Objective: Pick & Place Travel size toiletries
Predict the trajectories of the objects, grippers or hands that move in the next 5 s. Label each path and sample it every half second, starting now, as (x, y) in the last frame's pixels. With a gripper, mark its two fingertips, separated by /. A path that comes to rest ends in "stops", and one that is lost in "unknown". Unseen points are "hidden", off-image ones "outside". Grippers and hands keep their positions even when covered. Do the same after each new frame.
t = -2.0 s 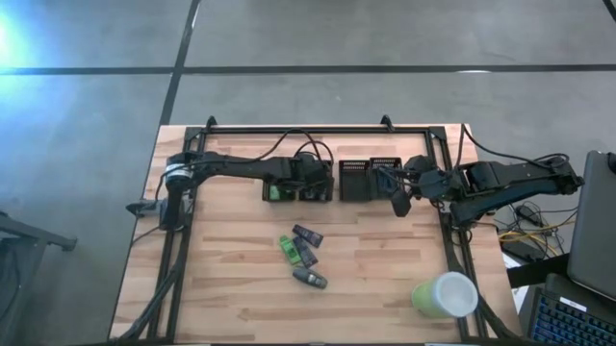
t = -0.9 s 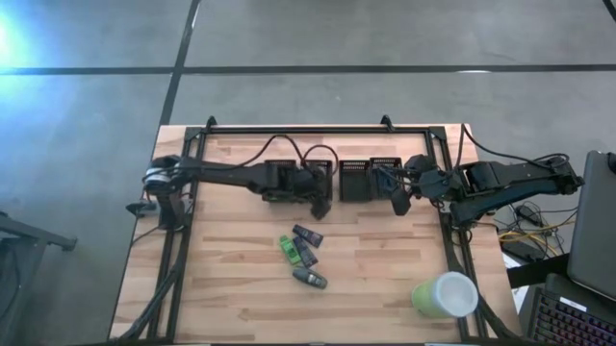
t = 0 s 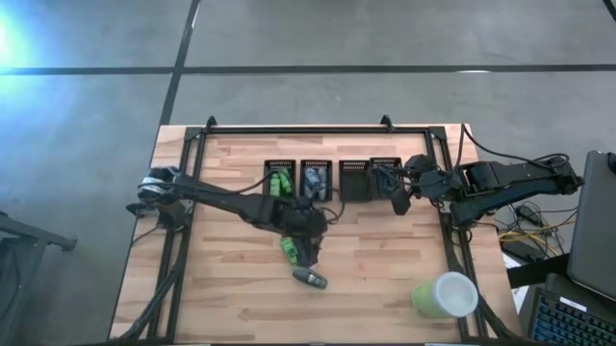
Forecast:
gray roll-on deodorant bottle: (310, 278) (310, 278) (310, 278) (310, 278) (311, 280) (311, 279) (313, 271) (315, 239) (321, 188) (327, 168) (324, 172)
robot's left gripper: (317, 224)/(320, 247) (314, 248)/(312, 272) (309, 265)/(305, 288) (310, 270)/(304, 292) (311, 272)/(305, 294) (309, 274)/(304, 291) (311, 270)/(311, 284) (307, 241)/(310, 254) (315, 185)/(326, 190) (326, 182)/(336, 182) (317, 185)/(328, 184)

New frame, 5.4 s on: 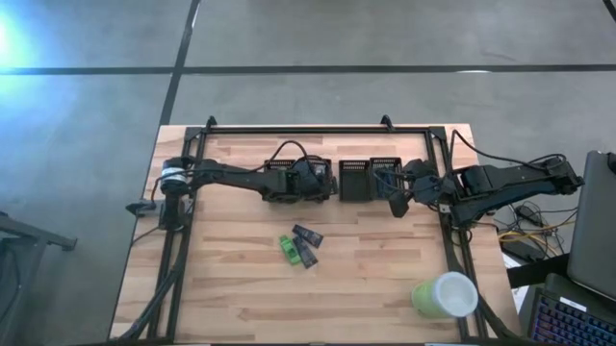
robot's left gripper: (314, 184)/(326, 182) (313, 182)/(326, 179) (320, 188)/(335, 193) (298, 209)/(311, 221) (275, 217)/(281, 234) (287, 217)/(289, 234) (294, 222)/(294, 239) (295, 230)/(294, 246) (302, 235)/(297, 252) (296, 230)/(291, 247) (278, 203)/(280, 222)
robot's right gripper: (381, 191)/(395, 177) (381, 191)/(395, 177) (381, 191)/(395, 177) (356, 213)/(365, 196) (328, 232)/(336, 215) (311, 243)/(318, 223) (310, 249)/(313, 228) (309, 247)/(312, 226) (309, 247)/(313, 227) (310, 243)/(313, 229) (306, 241)/(308, 230)

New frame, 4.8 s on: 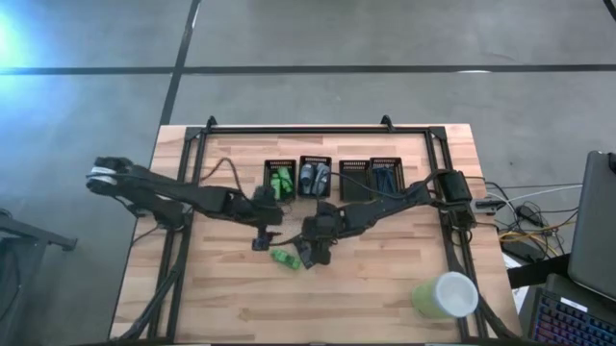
dark gray toiletry tube: hidden hidden hidden hidden (339, 212) (347, 201) (355, 190) stops
dark gray toiletry tube: (305, 253) (305, 253) (305, 253) (305, 253) (305, 253) (305, 253) (305, 253) (305, 253) (305, 253) (310, 258) (318, 260)
robot's left gripper: (284, 215)/(283, 233) (273, 194)/(276, 212) (271, 195)/(274, 213) (269, 195)/(272, 213) (268, 192)/(271, 211) (267, 190)/(271, 208) (265, 189)/(269, 206) (269, 205)/(268, 224) (290, 232)/(287, 241) (293, 244)/(291, 247) (301, 257)/(299, 260)
robot's right gripper: (310, 243)/(311, 231) (306, 244)/(306, 231) (304, 242)/(305, 233) (306, 238)/(307, 232) (329, 201)/(334, 196) (349, 171)/(356, 170) (351, 176)/(360, 175) (338, 184)/(350, 175) (332, 220)/(341, 209) (334, 237)/(344, 228) (332, 248)/(342, 235)

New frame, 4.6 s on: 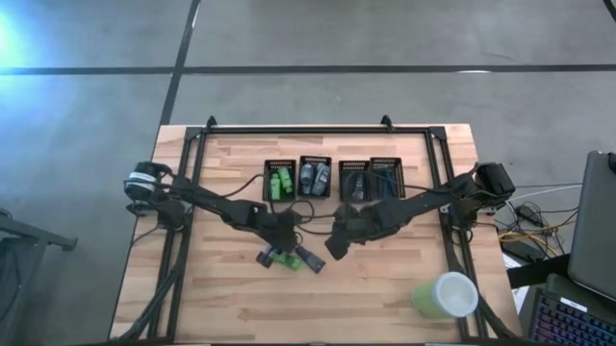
dark gray toiletry tube: (311, 259) (320, 260) (322, 260) (323, 260) (326, 260) (325, 268) (321, 276) (321, 276) (321, 276) (321, 275) (322, 271)
robot's left gripper: (296, 246)/(294, 250) (301, 257)/(299, 260) (298, 248)/(296, 251) (289, 244)/(287, 247) (283, 242)/(281, 245) (282, 240)/(280, 244) (272, 237)/(271, 240) (257, 234)/(257, 237) (256, 229)/(256, 232) stops
robot's right gripper: (334, 239)/(344, 230) (330, 252)/(339, 237) (322, 257)/(332, 240) (310, 254)/(322, 236) (312, 253)/(323, 239) (321, 243)/(322, 243) (336, 240)/(337, 237) (339, 268)/(330, 252) (337, 275)/(326, 257) (333, 275)/(324, 261) (332, 274)/(325, 264)

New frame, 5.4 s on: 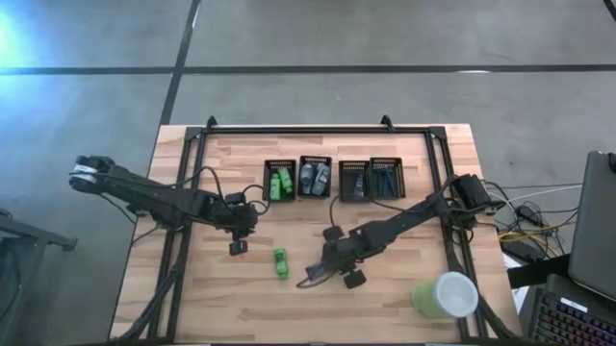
dark gray toiletry tube: (322, 268) (343, 198) (357, 176) (351, 183) stops
small green bottle: (281, 263) (281, 263) (281, 263) (281, 263) (281, 263) (281, 263) (281, 263) (281, 260) (280, 256) (278, 214) (276, 181)
robot's left gripper: (255, 228)/(256, 231) (258, 224)/(258, 227) (262, 221)/(262, 225) (260, 232)/(260, 236) (266, 238)/(273, 242) (266, 254)/(282, 257) (276, 262)/(293, 263) (275, 259)/(291, 261) (279, 253)/(286, 254) (277, 194)/(283, 194) (273, 172)/(280, 172)
robot's right gripper: (332, 269)/(329, 262) (346, 212)/(350, 206) (352, 187)/(358, 186) (347, 186)/(361, 183) (357, 183)/(375, 172) (366, 176)/(383, 163) (370, 173)/(385, 157) stops

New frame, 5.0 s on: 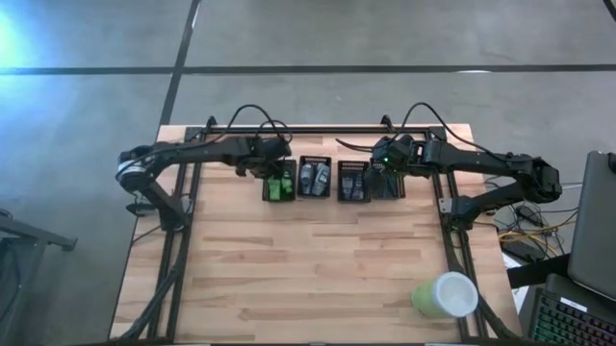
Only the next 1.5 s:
robot's left gripper: (273, 172)/(280, 172) (274, 173)/(287, 173) (283, 172)/(295, 180) (275, 156)/(278, 171)
robot's right gripper: (369, 170)/(384, 154) (369, 169)/(384, 154) (373, 169)/(387, 151) (377, 186)/(378, 168)

